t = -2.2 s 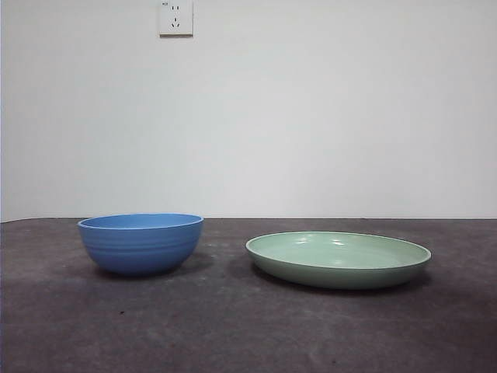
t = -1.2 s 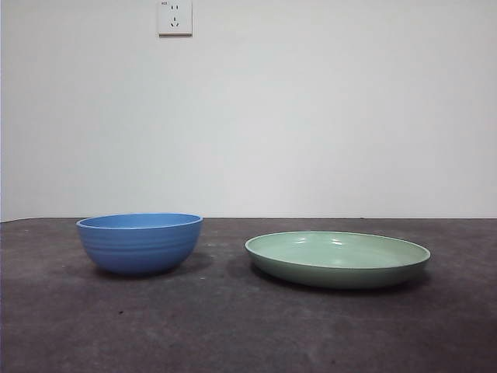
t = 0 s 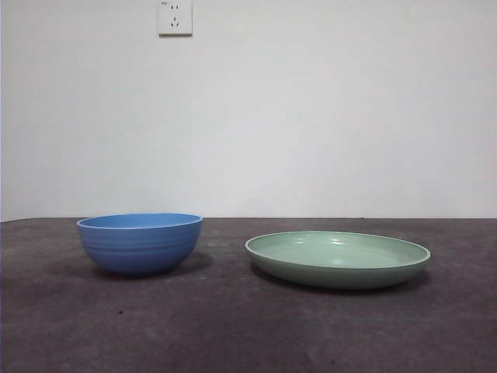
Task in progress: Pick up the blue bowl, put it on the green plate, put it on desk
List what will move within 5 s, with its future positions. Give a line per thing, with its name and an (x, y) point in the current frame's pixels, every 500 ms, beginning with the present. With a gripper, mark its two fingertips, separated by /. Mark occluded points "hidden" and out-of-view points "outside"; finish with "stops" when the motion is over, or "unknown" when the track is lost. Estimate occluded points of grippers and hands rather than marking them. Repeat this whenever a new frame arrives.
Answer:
blue bowl: (141, 244) (141, 244) (141, 244) (141, 244) (141, 244) (141, 244) (141, 244) (140, 244) (137, 244) (132, 241) (175, 169)
left gripper: outside (2, 44)/(9, 37) outside outside (20, 116)/(84, 72) (54, 163)/(119, 138) (57, 216)/(123, 199) (63, 241)/(115, 228) (79, 239)/(94, 234) (81, 234)/(91, 232) (124, 163)/(133, 160)

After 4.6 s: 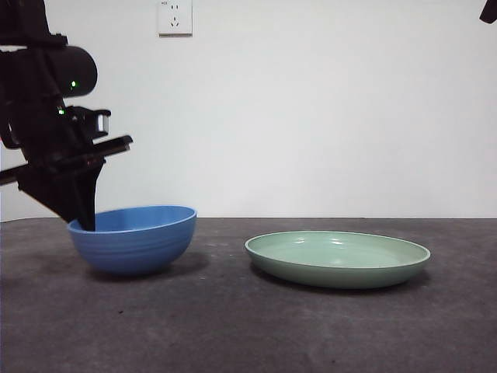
blue bowl: (132, 240) (188, 150) (268, 169) (333, 197) (337, 233) (335, 239) stops
left gripper: (82, 232)/(92, 231) (137, 145)/(146, 142) (214, 165)/(223, 162) (276, 191)/(285, 188) (279, 219)/(292, 218) (271, 199)/(300, 193) (226, 82)/(263, 72) (153, 7)/(173, 0) (117, 37)/(131, 0) (110, 53)/(125, 0) (112, 52)/(126, 0)
right gripper: (481, 19)/(491, 23) (481, 19)/(491, 23) outside outside outside outside outside outside outside outside (419, 190)/(468, 207)

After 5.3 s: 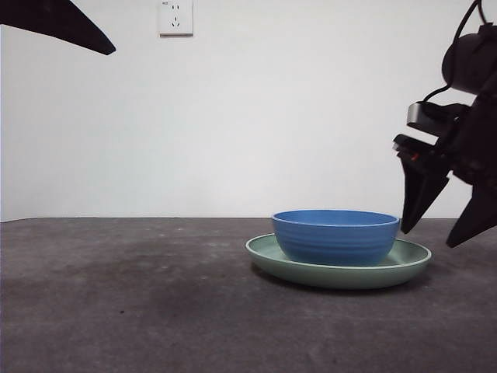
blue bowl: (335, 239) (335, 239) (332, 239) (318, 225) (282, 198) (243, 200) (240, 229) (238, 238) stops
green plate: (338, 260) (338, 260) (335, 261) (320, 247) (283, 219) (244, 220) (241, 251) (241, 259) stops
right gripper: (405, 232)/(450, 246) (402, 259)/(431, 266) (404, 254)/(411, 257) (388, 236)/(395, 239) (352, 213)/(359, 217) (317, 216)/(323, 219) (311, 238)/(323, 244) (305, 224)/(329, 239) (347, 129)/(373, 145) (384, 52)/(411, 79) (399, 37)/(422, 64)

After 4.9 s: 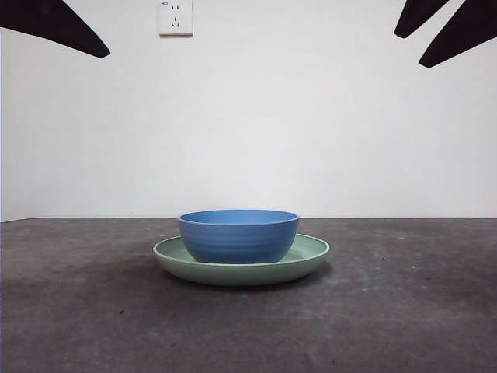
left gripper: (106, 55)/(123, 0) (116, 32)/(127, 9) (119, 26)/(125, 17) (114, 22)/(120, 14) (97, 11)/(104, 3) outside outside outside outside outside outside
right gripper: (398, 36)/(423, 65) (405, 44)/(416, 57) (405, 46)/(413, 53) (405, 46)/(413, 53) (405, 46)/(413, 53) (405, 46)/(413, 53) (405, 46)/(413, 53) (405, 46)/(413, 53) (405, 46)/(413, 53) (407, 43)/(416, 50) (426, 23)/(434, 30)

